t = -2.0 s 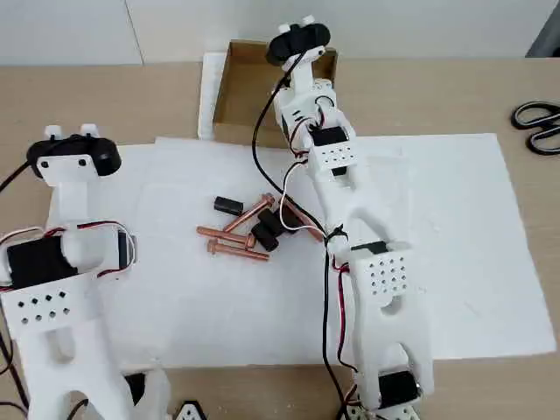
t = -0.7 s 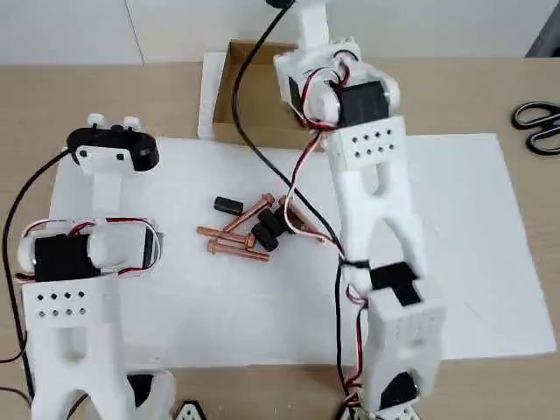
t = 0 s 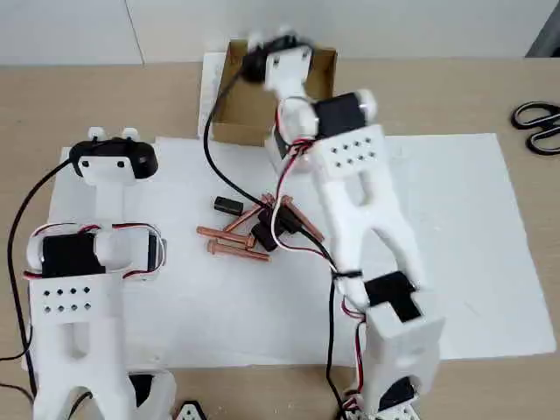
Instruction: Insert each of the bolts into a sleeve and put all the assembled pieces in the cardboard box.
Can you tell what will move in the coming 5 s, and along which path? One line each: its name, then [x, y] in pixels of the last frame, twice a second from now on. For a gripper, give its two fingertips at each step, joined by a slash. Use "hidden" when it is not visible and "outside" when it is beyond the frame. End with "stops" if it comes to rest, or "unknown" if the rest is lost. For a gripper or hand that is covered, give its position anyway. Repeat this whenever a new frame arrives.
copper bolt: [303, 219] [303, 219] hidden hidden hidden hidden [308, 214] [310, 213] hidden [313, 211] [313, 211]
copper bolt: [237, 251] [237, 251] [237, 252] [237, 255] [235, 265] stops
right gripper: [283, 169]/[306, 163] [271, 202]/[293, 197] [268, 214]/[291, 208] [267, 223]/[290, 216] [269, 221]/[293, 213] [268, 218]/[292, 210] [269, 223]/[291, 212] [272, 223]/[289, 213] [281, 218]/[297, 210] [302, 188]/[320, 182] [327, 194]/[344, 189]

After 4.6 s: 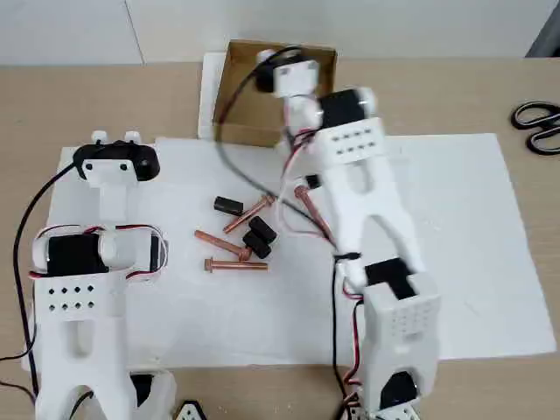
left gripper: [125, 243]/[144, 242] [125, 243]/[144, 242] [125, 243]/[144, 242] [125, 243]/[144, 242] [125, 243]/[144, 242] [125, 243]/[144, 242] [122, 235]/[143, 234] [176, 216]/[199, 217] [268, 192]/[293, 197] [285, 203]/[312, 199] [286, 214]/[310, 204]
right gripper: [307, 181]/[325, 175] [332, 197]/[349, 193] [353, 209]/[369, 207] [353, 210]/[369, 208] [353, 214]/[369, 212] [355, 216]/[371, 214] [363, 199]/[380, 198] [395, 196]/[413, 197] [442, 208]/[459, 214] [452, 212]/[468, 219] [452, 212]/[468, 219]

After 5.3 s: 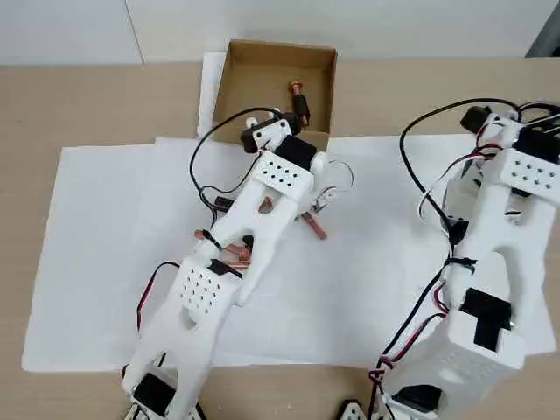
copper bolt: [306, 215] [313, 215] [317, 216] [310, 224] [311, 225] [311, 225] [312, 225] [296, 186] [278, 135] [272, 87] [257, 93]
black sleeve: hidden hidden hidden hidden hidden hidden hidden hidden [467, 219] [450, 248] [388, 230]
left gripper: [286, 219]/[308, 207] [294, 218]/[319, 208] [301, 216]/[327, 212] [301, 213]/[326, 226] [303, 217]/[322, 228] [306, 218]/[318, 225] [307, 217]/[318, 223] [291, 178]/[303, 181] [272, 123]/[285, 125] [263, 70]/[283, 75] [249, 78]/[270, 81]
right gripper: [452, 213]/[468, 220] [451, 214]/[467, 221] [449, 216]/[466, 223] [448, 219]/[465, 226] [448, 219]/[465, 226] [448, 219]/[465, 226] [448, 219]/[465, 226] [458, 192]/[478, 196] [454, 220]/[479, 223] [435, 249]/[463, 246] [373, 229]/[399, 227]

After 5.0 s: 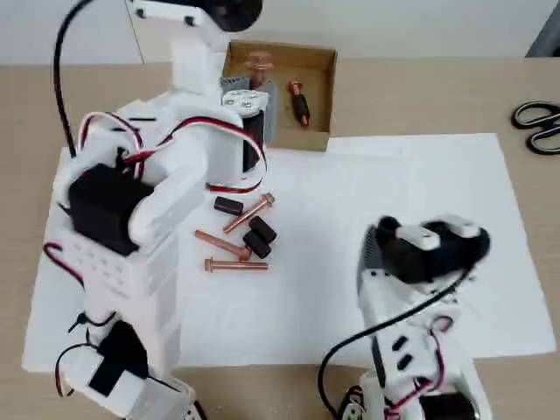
copper bolt: [257, 93] [267, 97] [271, 110] [229, 131] [272, 155] [283, 177] [286, 188] [291, 198] [292, 209] [290, 216] [290, 223]
black sleeve: [388, 230] [344, 221] [321, 229] [315, 230] [302, 237] [300, 241] stops
left gripper: [249, 78]/[270, 81] [259, 82]/[279, 86] [261, 94]/[282, 97] [213, 109]/[240, 111] [264, 138]/[282, 142] [276, 163]/[293, 166] [280, 176]/[296, 178] [285, 187]/[302, 188] [285, 198]/[302, 200] [283, 206]/[301, 207] [283, 214]/[300, 215]
right gripper: [373, 229]/[399, 227] [331, 220]/[357, 215] [307, 228]/[333, 223] [302, 230]/[328, 225] [290, 238]/[314, 231] [289, 244]/[312, 236] stops

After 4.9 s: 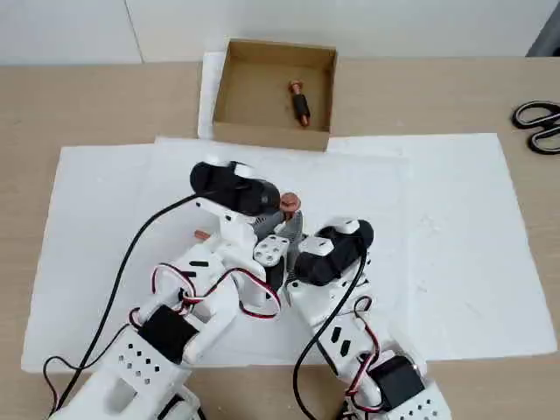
copper bolt: [290, 220] [290, 232] [289, 240] [294, 246] [309, 234] [333, 178] [305, 77] [287, 88] [289, 96] hidden hidden
black sleeve: [297, 244] hidden hidden [296, 247] [309, 235] [339, 199] hidden hidden hidden hidden hidden
left gripper: [283, 211]/[300, 212] [283, 223]/[300, 225] [280, 227]/[300, 230] [263, 214]/[291, 219] [198, 190]/[229, 189] [162, 205]/[193, 199] [161, 205]/[193, 199] [161, 205]/[193, 199] [161, 205]/[193, 199] [162, 207]/[193, 201] [165, 218]/[195, 213]
right gripper: [286, 248]/[309, 239] [286, 248]/[309, 239] [284, 249]/[307, 240] [285, 247]/[308, 239] [296, 235]/[319, 227] [322, 181]/[344, 174] [298, 86]/[318, 80] [280, 93]/[297, 87] [280, 98]/[299, 93] [275, 96]/[303, 89] [280, 101]/[307, 93]

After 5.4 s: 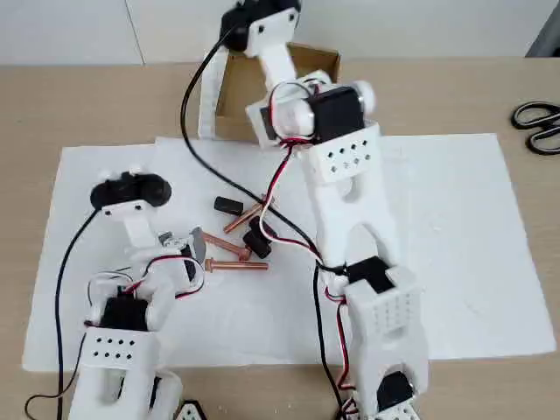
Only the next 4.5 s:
copper bolt: [235, 265] [235, 265] [235, 265] [235, 265] [235, 265] [235, 265] [235, 265] [237, 273] [240, 293] [239, 295]
right gripper: [277, 122]/[304, 113] [268, 173]/[295, 164] [253, 208]/[279, 199] [237, 233]/[261, 221] [237, 234]/[261, 222] [242, 233]/[265, 221] [248, 236]/[270, 222] [246, 240]/[267, 227] [250, 235]/[266, 224] [254, 228]/[269, 218]

